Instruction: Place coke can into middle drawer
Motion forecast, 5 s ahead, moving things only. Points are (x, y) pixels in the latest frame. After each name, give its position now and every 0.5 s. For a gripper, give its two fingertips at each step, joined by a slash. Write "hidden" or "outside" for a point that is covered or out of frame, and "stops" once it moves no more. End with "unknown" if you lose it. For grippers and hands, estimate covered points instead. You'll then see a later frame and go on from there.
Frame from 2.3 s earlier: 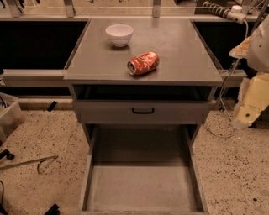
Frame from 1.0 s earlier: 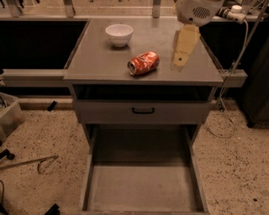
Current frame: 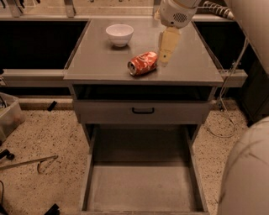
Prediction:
red coke can: (143, 64) (143, 64) (143, 64) (143, 64) (143, 64) (143, 63) (142, 63) (138, 53) (141, 34) (130, 31) (119, 54)
robot gripper: (162, 65)/(155, 17) (157, 64)/(150, 19) (153, 66)/(148, 24) (151, 71)/(147, 31) (150, 75)/(147, 39) (149, 77)/(147, 45) (147, 73)/(145, 52) (143, 63)/(143, 42) (145, 48)/(147, 24) (133, 49)/(138, 22) (121, 73)/(128, 45)

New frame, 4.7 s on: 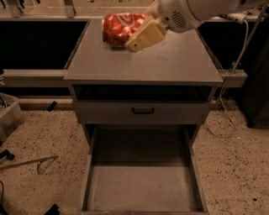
red coke can: (127, 30) (116, 73) (114, 98) (117, 110) (128, 125) (138, 135) (142, 145) (142, 149) (143, 163) (141, 172) (139, 176)
robot gripper: (129, 49)/(135, 21) (117, 90)/(125, 64) (115, 114)/(121, 89) (119, 124)/(125, 100) (130, 138)/(136, 116) (139, 147)/(144, 128) (144, 156)/(149, 139) (144, 161)/(149, 143) (144, 174)/(150, 157) (141, 184)/(148, 168) (139, 188)/(146, 172)

